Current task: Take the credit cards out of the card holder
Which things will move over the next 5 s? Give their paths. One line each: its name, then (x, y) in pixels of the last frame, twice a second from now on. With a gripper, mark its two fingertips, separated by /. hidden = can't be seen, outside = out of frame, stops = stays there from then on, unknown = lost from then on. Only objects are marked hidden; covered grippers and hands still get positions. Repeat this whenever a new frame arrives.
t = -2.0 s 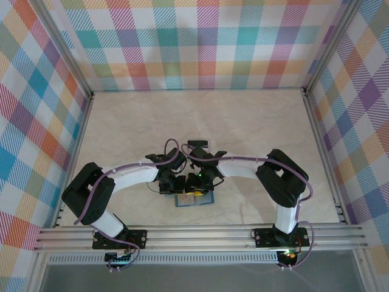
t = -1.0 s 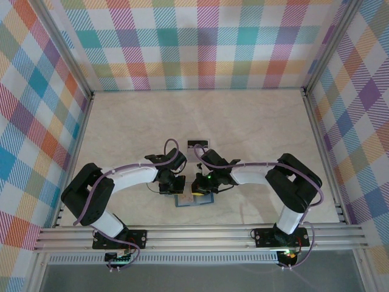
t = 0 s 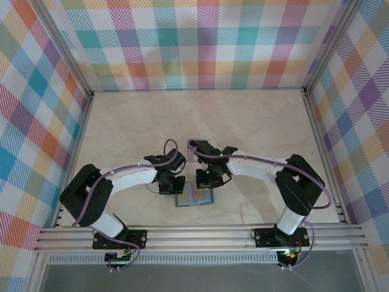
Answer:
pale pink credit card: (198, 190) (198, 190) (204, 172) (203, 154) (200, 153) (198, 153) (198, 153) (198, 154) (198, 155) (198, 155) hidden
robot's left gripper: (180, 192)/(180, 192) (180, 193)/(180, 193) (177, 187)/(178, 187) (175, 186)/(176, 186) (171, 186)/(172, 186) (170, 185)/(172, 185) (170, 185)/(171, 185) (169, 186)/(170, 186) (168, 187)/(169, 187) (171, 189)/(172, 189) (176, 191)/(176, 191)
robot's right gripper: (200, 188)/(202, 188) (199, 188)/(199, 188) (205, 171)/(206, 171) (202, 152)/(203, 151) (203, 144)/(203, 144) (200, 150)/(200, 149) (200, 148)/(200, 148) (200, 151)/(200, 150) (201, 151)/(201, 145) (195, 147)/(198, 142) (188, 182)/(190, 182)

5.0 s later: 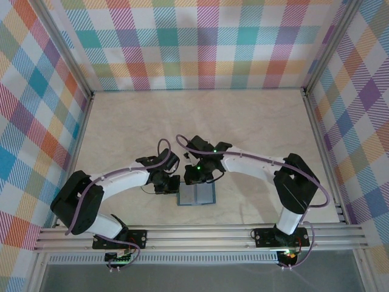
robot's right gripper: (188, 182)/(190, 182) (182, 193)/(184, 193) (185, 193)/(192, 193) (188, 192)/(203, 190) (197, 192)/(213, 189) (202, 195)/(217, 191) (198, 192)/(212, 189) (186, 191)/(190, 191) (188, 194)/(191, 194) (186, 193)/(193, 193) (188, 191)/(194, 191)

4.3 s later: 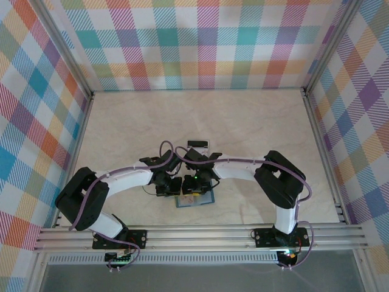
robot's right gripper: (186, 194)/(193, 194) (186, 192)/(195, 192) (192, 191)/(195, 191) (192, 191)/(196, 191) (191, 192)/(197, 192) (192, 191)/(197, 191) (191, 192)/(194, 192) (190, 191)/(197, 191) (193, 190)/(199, 190) stops

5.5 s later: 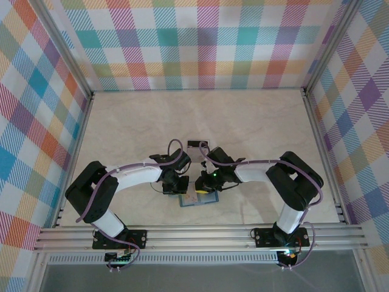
pale pink credit card: (191, 193) (196, 192) (198, 191) (200, 190) (201, 190) (204, 176) (205, 156) (200, 152) (198, 153) stops
robot's left gripper: (183, 193)/(183, 193) (183, 193)/(183, 193) (181, 193)/(181, 193) (181, 194)/(181, 194) (181, 194)/(181, 194) (176, 185)/(178, 185) (164, 184)/(166, 184) (158, 185)/(160, 185) (158, 186)/(160, 185) (158, 186)/(161, 185) (142, 167)/(162, 165)
robot's right gripper: (195, 190)/(196, 191) (201, 188)/(201, 189) (207, 186)/(208, 186) (202, 186)/(204, 186) (202, 187)/(202, 187) (204, 171)/(204, 171) (203, 152)/(203, 151) (203, 148)/(203, 147) (200, 148)/(200, 148) (199, 149)/(200, 142) (219, 152)/(233, 135)

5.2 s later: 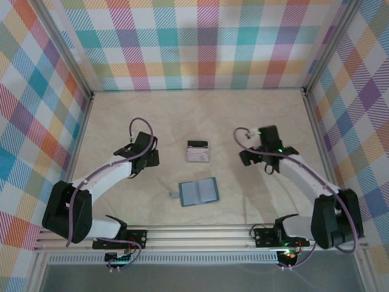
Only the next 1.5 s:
robot's left gripper: (130, 158)/(151, 156) (118, 152)/(139, 148) (124, 146)/(144, 144) (124, 144)/(144, 142)
robot's right gripper: (244, 155)/(263, 146) (255, 148)/(275, 146) (256, 140)/(275, 140) (255, 140)/(275, 139)

